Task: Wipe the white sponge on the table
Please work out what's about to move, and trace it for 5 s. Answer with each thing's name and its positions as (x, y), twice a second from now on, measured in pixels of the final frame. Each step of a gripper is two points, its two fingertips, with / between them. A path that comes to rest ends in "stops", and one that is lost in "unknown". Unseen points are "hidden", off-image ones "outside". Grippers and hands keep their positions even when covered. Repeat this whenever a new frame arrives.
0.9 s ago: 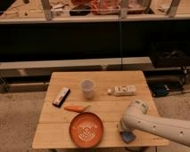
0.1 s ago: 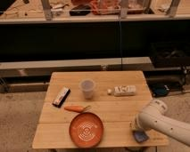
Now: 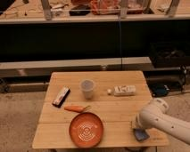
blue-gray sponge: (141, 134) (138, 124) (132, 119) (125, 118) (124, 122) (125, 130) (128, 134) (134, 134) (140, 135) (141, 128) (141, 122)
robot's right gripper: (139, 129)/(138, 129) (137, 119)/(136, 119) (131, 115)/(129, 115) (123, 114)/(122, 114) (119, 116)/(118, 116) (121, 123)/(120, 124) (126, 131)/(124, 131) (133, 133)/(132, 133) (139, 130)/(138, 130) (142, 123)/(140, 123) (138, 117)/(137, 117)

